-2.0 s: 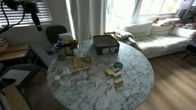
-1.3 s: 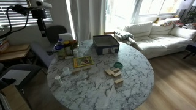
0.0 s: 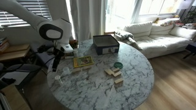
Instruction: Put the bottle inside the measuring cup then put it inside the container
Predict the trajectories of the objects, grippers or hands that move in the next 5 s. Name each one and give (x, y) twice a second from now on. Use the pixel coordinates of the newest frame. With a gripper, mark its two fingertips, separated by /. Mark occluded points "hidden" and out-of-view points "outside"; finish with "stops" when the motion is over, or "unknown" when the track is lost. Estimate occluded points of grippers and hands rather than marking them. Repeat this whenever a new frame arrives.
small white bottle: (59, 80) (59, 80) (59, 80) (59, 80) (60, 79) (60, 73) (61, 66) (62, 65) (64, 67) (65, 68) (66, 69)
gripper: (54, 72)/(57, 65) (58, 79)/(59, 71) (57, 83)/(58, 75) (57, 83)/(58, 76) (58, 81)/(58, 77) (58, 74)/(58, 71) (59, 65)/(58, 62) (60, 65)/(59, 62) (62, 66)/(61, 63) (64, 67)/(63, 64) (65, 68)/(64, 61)

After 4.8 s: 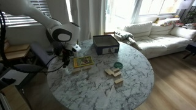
gripper: (64, 68)/(63, 62) (64, 71)/(65, 63) (57, 81)/(64, 72) (57, 81)/(64, 73) (60, 78)/(69, 72) (62, 77)/(72, 72) (62, 76)/(72, 71) (61, 78)/(71, 73) (61, 77)/(71, 73) (61, 77)/(70, 73) (62, 76)/(69, 73)

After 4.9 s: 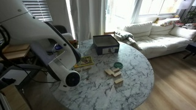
gripper: (62, 77)/(69, 73) (63, 76)/(69, 73) (64, 75)/(69, 73) (64, 74)/(68, 72) (65, 73)/(68, 72) (62, 75)/(70, 71) (65, 74)/(67, 72) (66, 72)/(68, 71) (67, 61)/(69, 60) (67, 49)/(69, 48) (70, 46)/(72, 45)

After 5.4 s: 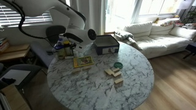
gripper: (73, 47)/(75, 46) (73, 46)/(75, 46) (74, 48)/(76, 47) (75, 49)/(77, 48) (75, 49)/(77, 49) (75, 49)/(78, 48) (73, 50)/(80, 47) (74, 48)/(82, 45) (75, 42)/(82, 37) (73, 40)/(77, 33) (70, 39)/(70, 31)

